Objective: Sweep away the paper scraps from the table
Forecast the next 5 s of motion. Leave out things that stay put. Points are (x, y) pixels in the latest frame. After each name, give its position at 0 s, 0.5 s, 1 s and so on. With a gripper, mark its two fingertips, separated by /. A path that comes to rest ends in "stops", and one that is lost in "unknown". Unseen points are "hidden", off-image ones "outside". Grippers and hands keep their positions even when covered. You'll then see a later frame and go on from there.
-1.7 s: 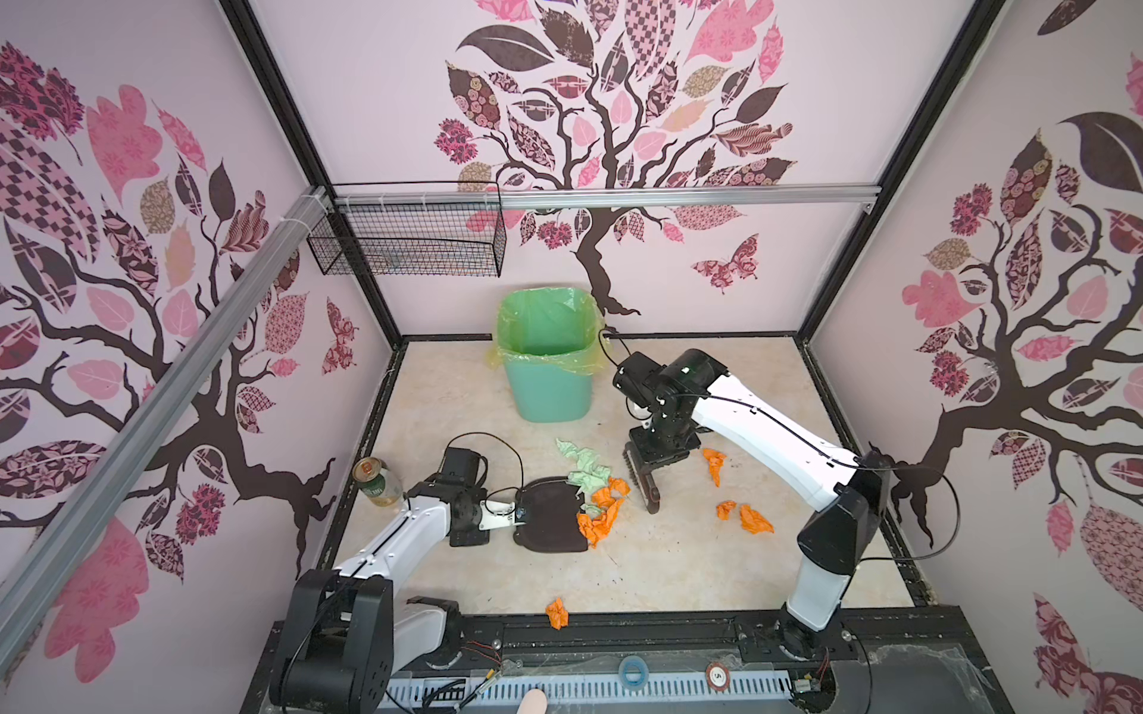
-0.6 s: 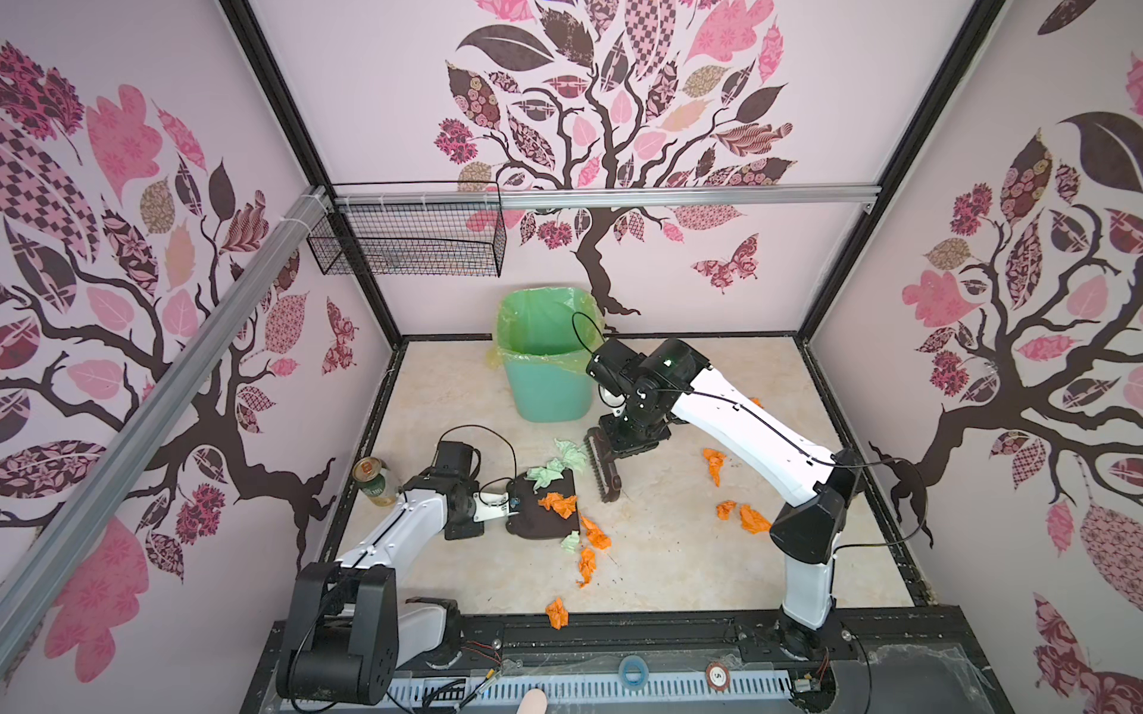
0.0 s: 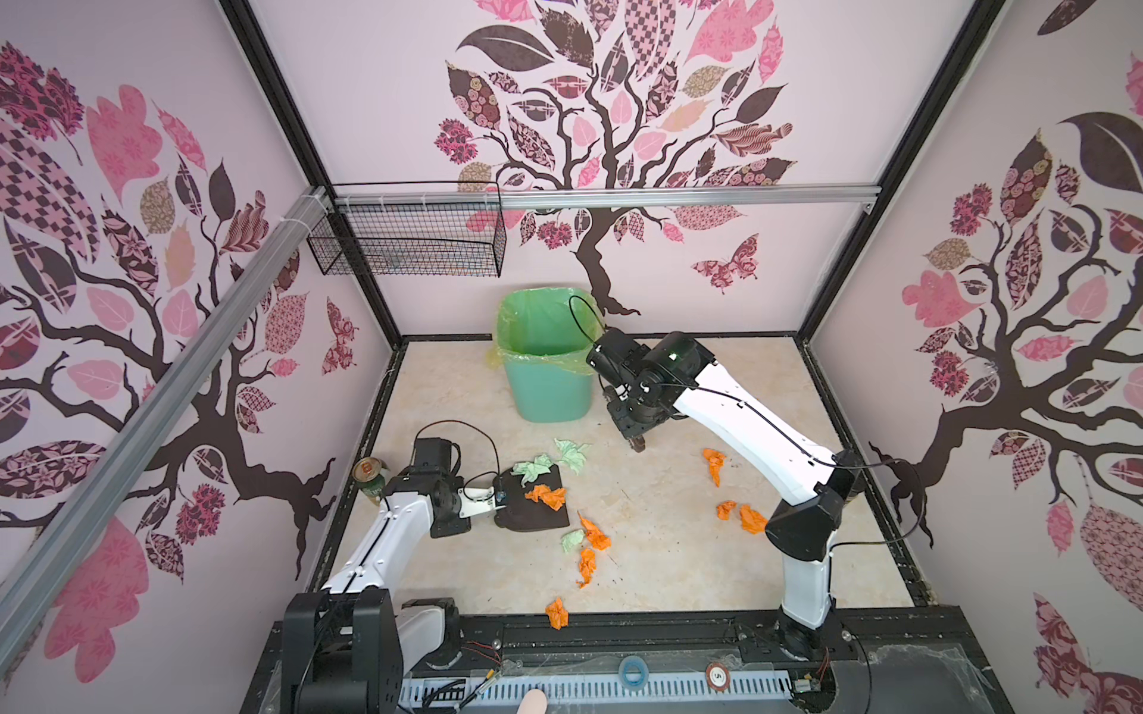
dark brown dustpan: (527, 500) (519, 497) (518, 496) (518, 495) (518, 494) (518, 494) (517, 499) (516, 518) (514, 532) stops
dark brown hand brush: (629, 423) (594, 497) (577, 553) (566, 562) (564, 557) (584, 509) (597, 473) (628, 491) (646, 506) (617, 515) (581, 512)
green paper scrap: (532, 468) (524, 466) (521, 464) (521, 463) (521, 462) (521, 462) (522, 467) (525, 483) (527, 495) (532, 497) (535, 502)
small green paper scrap: (571, 541) hidden hidden hidden (571, 537) hidden (570, 532) (570, 532) (569, 532) (564, 536) (542, 539)
small green paper scrap: (541, 462) (534, 460) (532, 457) (532, 456) (532, 455) (532, 455) (533, 460) (537, 478) (540, 491) stops
orange paper scrap: (545, 494) (537, 492) (536, 490) (536, 488) (536, 487) (536, 486) (536, 491) (536, 509) (536, 523) (538, 528) (522, 533)
orange paper scrap: (595, 534) hidden (602, 539) (601, 540) (601, 536) (602, 520) (603, 515) (600, 511) (597, 509) (585, 509) (563, 505)
orange paper scrap: (586, 566) (586, 569) hidden hidden (586, 564) hidden (603, 533) (603, 533) (601, 532) (586, 532) (556, 530)
orange paper scrap: (557, 614) (557, 614) (557, 614) (557, 614) (564, 600) (584, 558) (588, 548) (588, 548) (587, 548) (577, 549) (555, 548)
robot's left gripper: (463, 510)/(463, 512) (455, 513)/(455, 514) (455, 508)/(455, 509) (455, 508)/(455, 510) (455, 508)/(455, 509) (455, 507)/(455, 509) (452, 507)/(452, 509) (446, 528)/(446, 530) stops
robot's right gripper: (632, 423)/(641, 417) (614, 473)/(623, 468) (601, 544)/(608, 540) (587, 547)/(595, 543) (591, 541)/(599, 536) (604, 498)/(613, 492) (650, 463)/(660, 460) (680, 484)/(691, 482) (655, 488)/(667, 488) (625, 502)/(637, 502) (587, 498)/(598, 498)

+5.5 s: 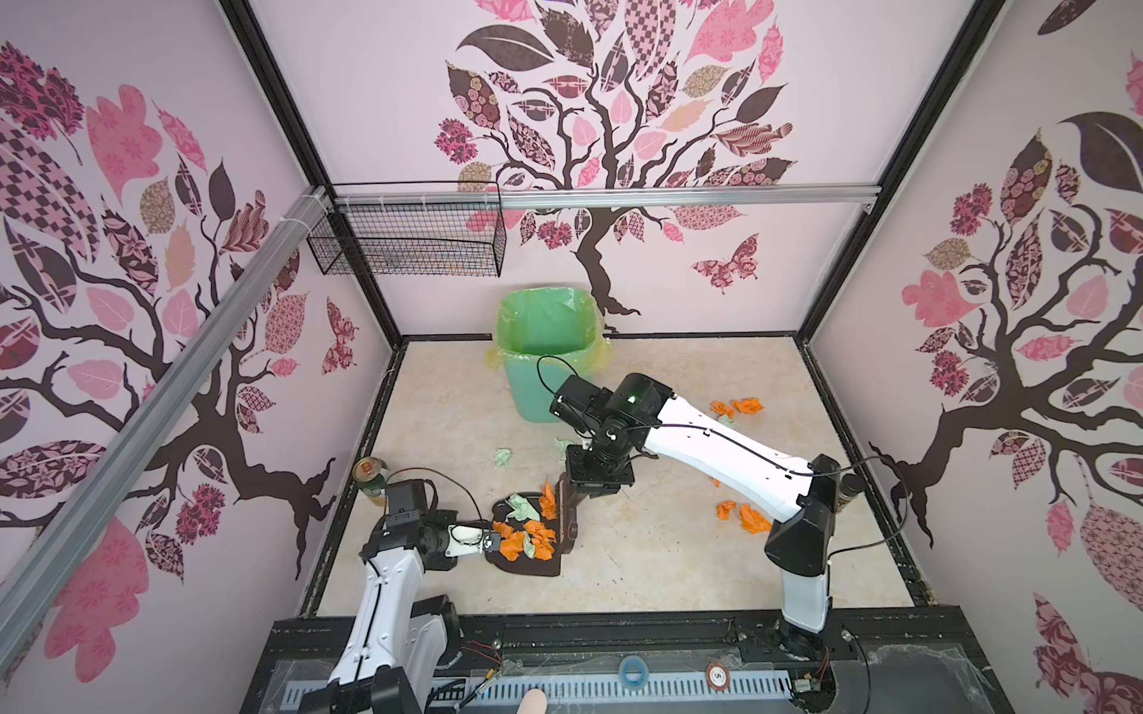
dark brown dustpan: (520, 537) (521, 505) (521, 483) (518, 455) (513, 428) (511, 396) (507, 353) (521, 341) (528, 327) (529, 312) (525, 303)
dark brown hand brush: (570, 511) (616, 480) (652, 485) (650, 484) (645, 487) (641, 484) (639, 487) (633, 493) (626, 496) (619, 497) (615, 498)
green paper scrap: (521, 507) (523, 480) (521, 458) (518, 430) (514, 403) (513, 373) (511, 332) (525, 322) (532, 310) (531, 296) (531, 293)
small green paper scrap: (529, 544) (530, 514) (530, 494) (525, 468) (521, 441) (520, 409) (518, 366) (531, 354) (539, 340) (540, 327) (539, 322)
orange paper scrap: (509, 541) (511, 511) (508, 491) (502, 462) (497, 434) (495, 402) (493, 357) (509, 345) (518, 332) (518, 320) (516, 313)
orange paper scrap: (548, 502) (575, 484) stops
orange paper scrap: (539, 532) (539, 500) (541, 480) (538, 452) (532, 425) (532, 394) (529, 353) (541, 342) (549, 329) (550, 314) (542, 310)
orange paper scrap: (543, 548) (545, 514) (546, 494) (543, 468) (539, 439) (538, 409) (536, 366) (548, 356) (556, 342) (557, 328) (548, 325)
robot's left gripper: (458, 534)/(457, 536) (457, 509)/(457, 511) (452, 487)/(452, 489) (445, 460)/(445, 462) (438, 430)/(438, 432) (433, 396)/(433, 398) (431, 353)/(431, 355) (446, 334)/(446, 336) (461, 324)/(460, 325) (457, 318)/(457, 320) (457, 299)/(457, 301)
robot's right gripper: (577, 495)/(589, 496) (632, 475)/(643, 477) (671, 482)/(683, 484) (668, 481)/(680, 483) (664, 484)/(675, 485) (661, 481)/(672, 483) (658, 484)/(669, 486) (656, 485)/(666, 487) (649, 492)/(659, 493) stops

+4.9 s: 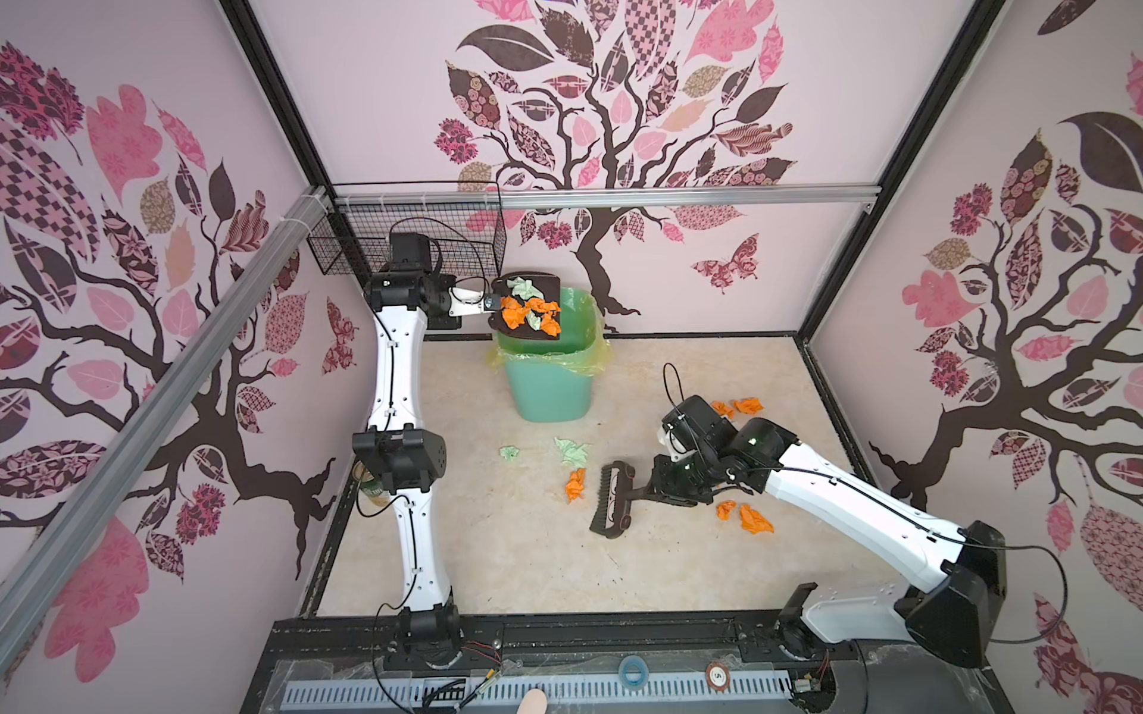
dark brown dustpan: (523, 305) (532, 295) (529, 292) (513, 280) (472, 288) (445, 338) (457, 371) (467, 391) (476, 412) (479, 420) (479, 423)
dark brown hand brush: (616, 498) (613, 498) (615, 497) (598, 483) (544, 461) (509, 460) (527, 467) (582, 466) (623, 451) (608, 433) (594, 427)
green paper scrap: (571, 453) (571, 453) (571, 453) (571, 453) hidden (572, 454) (573, 456) hidden hidden (638, 453) (638, 453)
green paper scrap: (525, 289) (555, 311) hidden hidden hidden hidden hidden hidden hidden hidden hidden
small green paper scrap: (534, 320) (557, 334) hidden hidden hidden hidden hidden hidden hidden hidden hidden
small green paper scrap: (509, 452) (509, 452) (509, 452) (509, 452) (509, 452) hidden hidden (593, 432) (593, 432) hidden hidden
orange paper scrap: (575, 484) (575, 484) (575, 484) (575, 484) hidden (575, 484) (575, 484) (599, 490) (639, 497) (650, 498) (650, 498)
robot's left gripper: (455, 305)/(455, 306) (462, 282)/(462, 284) (455, 277)/(455, 279) (450, 262)/(450, 264) (374, 304)/(375, 307) (376, 381)/(376, 383) (383, 401)/(384, 403) (392, 412)/(393, 414) (406, 438)/(406, 440) stops
robot's right gripper: (646, 495)/(655, 497) (644, 497)/(653, 499) (645, 497)/(654, 499) (650, 479)/(660, 481) (568, 458)/(576, 460) (526, 440)/(534, 444) (549, 444)/(557, 448) (604, 443)/(613, 445) (658, 452)/(668, 453) (620, 405)/(629, 410) (614, 408)/(622, 414)

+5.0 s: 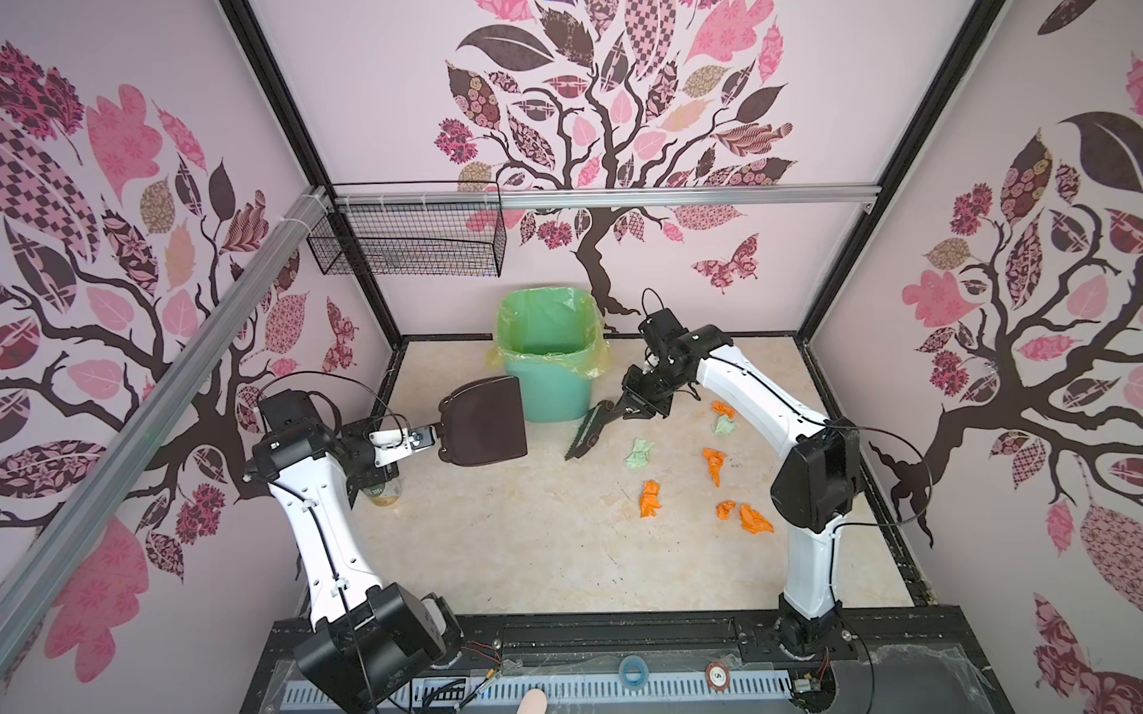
dark brown dustpan: (479, 423) (482, 427) (511, 457) (532, 503) (530, 498) (530, 498) (532, 499) (543, 510) (547, 500) (553, 482) (564, 482)
dark brown hand brush: (593, 427) (634, 448) (677, 411) (766, 362) (740, 356) (720, 401) (699, 436) (721, 443) (726, 455) (716, 469) (664, 472)
green paper scrap: (638, 453) (643, 457) (673, 475) (673, 475) (673, 475) (673, 475) (672, 476) (666, 488) (663, 494) (663, 494) (627, 500)
small green paper scrap: hidden hidden (661, 471) (661, 471) (661, 471) (661, 471) (659, 473) (646, 489) (639, 498) (639, 498) (621, 511)
small green paper scrap: (723, 425) (723, 425) (723, 425) (723, 425) (723, 425) (723, 425) hidden hidden (638, 480) (638, 480) (605, 483)
orange paper scrap: (713, 464) (713, 464) (713, 464) (713, 464) (713, 464) (713, 464) (711, 465) (699, 473) (692, 477) (689, 478) (643, 483)
orange paper scrap: (721, 409) (721, 409) (721, 409) (721, 409) (721, 409) hidden hidden hidden (629, 444) (629, 444) (614, 442)
orange paper scrap: hidden (746, 405) (746, 405) (746, 405) (746, 405) (741, 413) (712, 441) (667, 452) (643, 459) (643, 459) (617, 459)
robot's left gripper: (406, 444)/(406, 446) (409, 448)/(410, 450) (442, 473)/(442, 475) (466, 504)/(466, 506) (465, 503)/(465, 505) (465, 503)/(465, 505) (463, 504)/(463, 506) (481, 518)/(481, 519) (486, 506)/(486, 507) (493, 476)/(493, 478) (502, 477)/(502, 479)
robot's right gripper: (615, 410)/(623, 416) (660, 433)/(668, 438) (700, 403)/(710, 407) (760, 354)/(772, 352) (762, 359)/(770, 353) (737, 403)/(743, 396) (700, 438)/(706, 430) (670, 426)/(678, 420) (717, 445)/(726, 440) (708, 462)/(718, 458) (660, 462)/(670, 459)

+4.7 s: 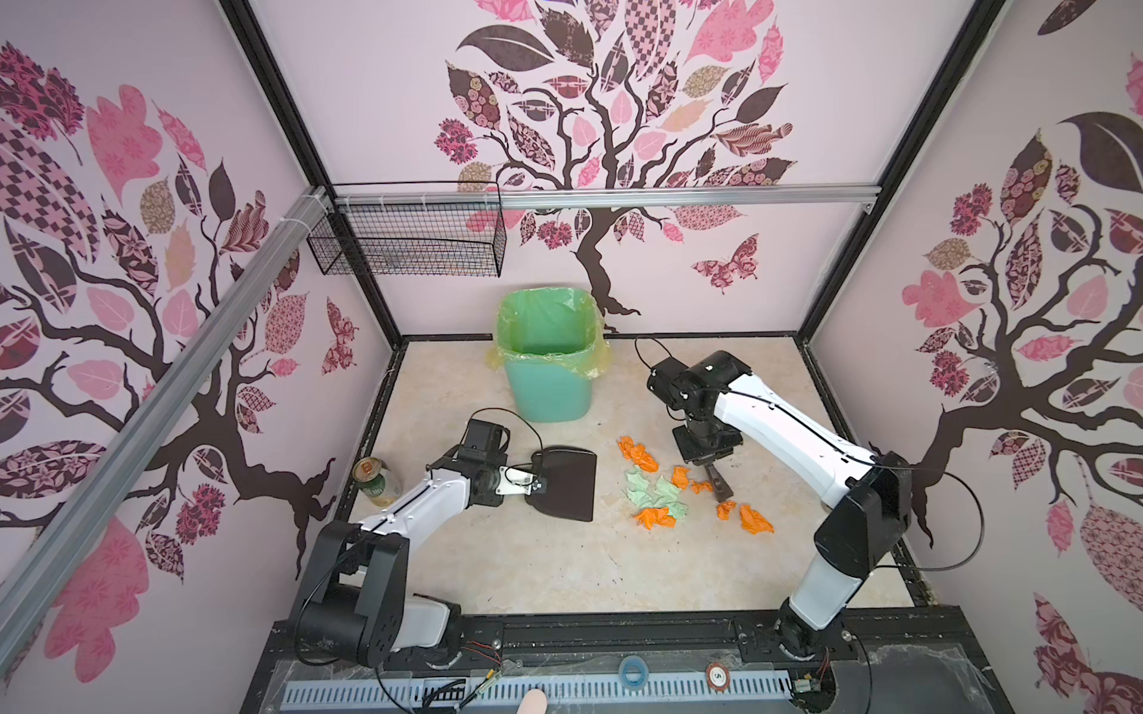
dark brown hand brush: (713, 473) (640, 472) (609, 464) (661, 419) (661, 414) (640, 435) (613, 451) (609, 440) (635, 412) (645, 424) (655, 436)
green paper scrap: (663, 494) (609, 503) (580, 503) (570, 500) (568, 487) (568, 487) (569, 488) (569, 488) (569, 486) (564, 487) (559, 489)
small green paper scrap: (639, 498) (611, 517) (611, 534) stops
small green paper scrap: (638, 480) (588, 485) (563, 489) (552, 487) (552, 475) (552, 475) (553, 476) (553, 478) (553, 476) (546, 475) (539, 474)
orange paper scrap: (688, 478) (621, 486) (584, 487) (577, 484) (575, 471) stops
orange paper scrap: (629, 444) (606, 441) hidden (604, 437) (604, 437) (604, 437) hidden hidden (604, 454) stops
orange paper scrap: (643, 459) (604, 459) (577, 459) (566, 455) (564, 444) (565, 443) (558, 444) (547, 446) (546, 443) (541, 441) (536, 438)
robot's right gripper: (703, 461)/(713, 458) (643, 465)/(653, 462) (623, 452)/(633, 450) (662, 409)/(672, 407) (652, 407)/(661, 402) (628, 436)/(635, 429) (599, 455)/(606, 447) (609, 438)/(618, 432) (653, 421)/(663, 418) (666, 429)/(676, 426) (662, 436)/(672, 433)

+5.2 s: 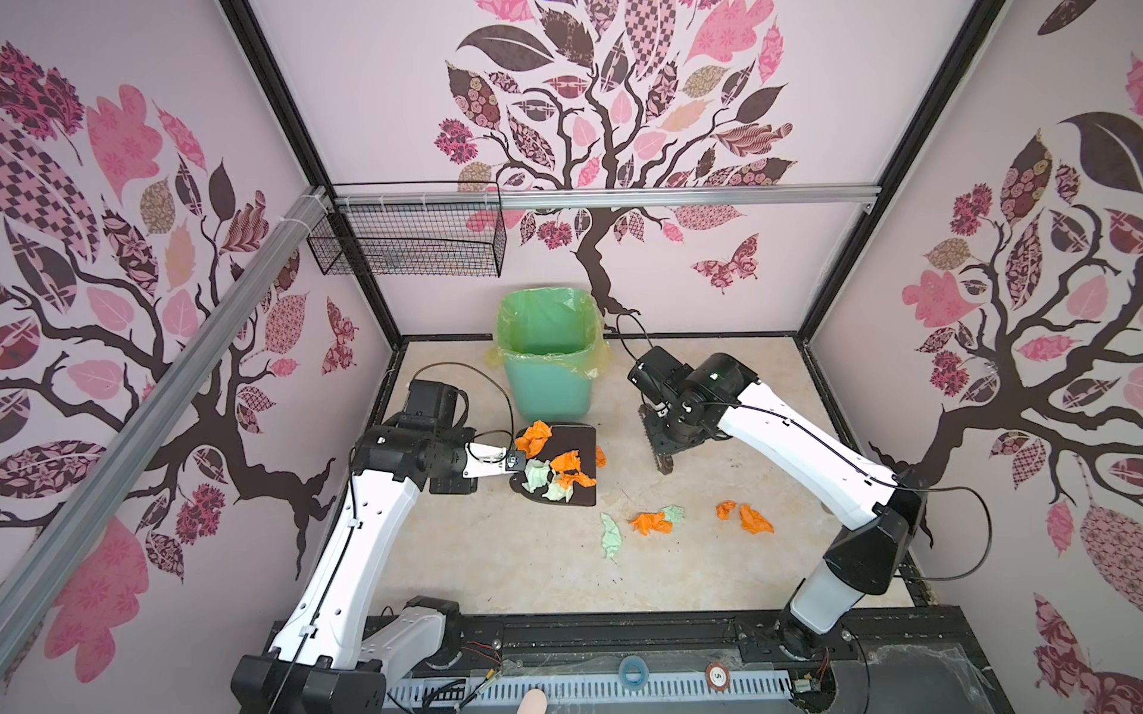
dark brown dustpan: (550, 464) (541, 414) (534, 375) (528, 342) (526, 317) (530, 299) (536, 283) (520, 277) (494, 315) (503, 386) (514, 439)
dark brown hand brush: (659, 441) (658, 446) (656, 450) (654, 454) (652, 456) (650, 457) (650, 457) (639, 446) (609, 434) (593, 432) (586, 427)
green paper scrap: (557, 489) (548, 439) (540, 398) (533, 361) (532, 336) (542, 324) (554, 320) hidden hidden hidden hidden
small green paper scrap: (536, 473) (526, 427) (518, 388) (513, 353) (513, 329) (525, 317) (538, 312) hidden hidden hidden hidden
orange paper scrap: (571, 473) (564, 423) (556, 383) (548, 348) (547, 325) (558, 319) (571, 323) hidden hidden hidden hidden
orange paper scrap: (534, 437) (524, 393) (516, 356) (511, 323) (512, 298) (522, 283) (549, 302) hidden hidden hidden hidden
robot's left gripper: (477, 463)/(477, 465) (463, 418)/(463, 420) (458, 376)/(458, 378) (453, 341)/(454, 343) (450, 325)/(450, 327) (473, 288)/(473, 289) (464, 270)/(463, 272) (457, 253)/(456, 254) (400, 317)/(400, 319) (426, 437)/(427, 440) (442, 462)/(442, 464)
robot's right gripper: (665, 442)/(676, 438) (666, 447)/(676, 443) (664, 451)/(674, 447) (665, 459)/(674, 456) (661, 461)/(671, 458) (659, 462)/(669, 459) (660, 463)/(670, 459) (660, 462)/(669, 459) (631, 436)/(641, 434) (602, 454)/(610, 459) (611, 422)/(617, 429)

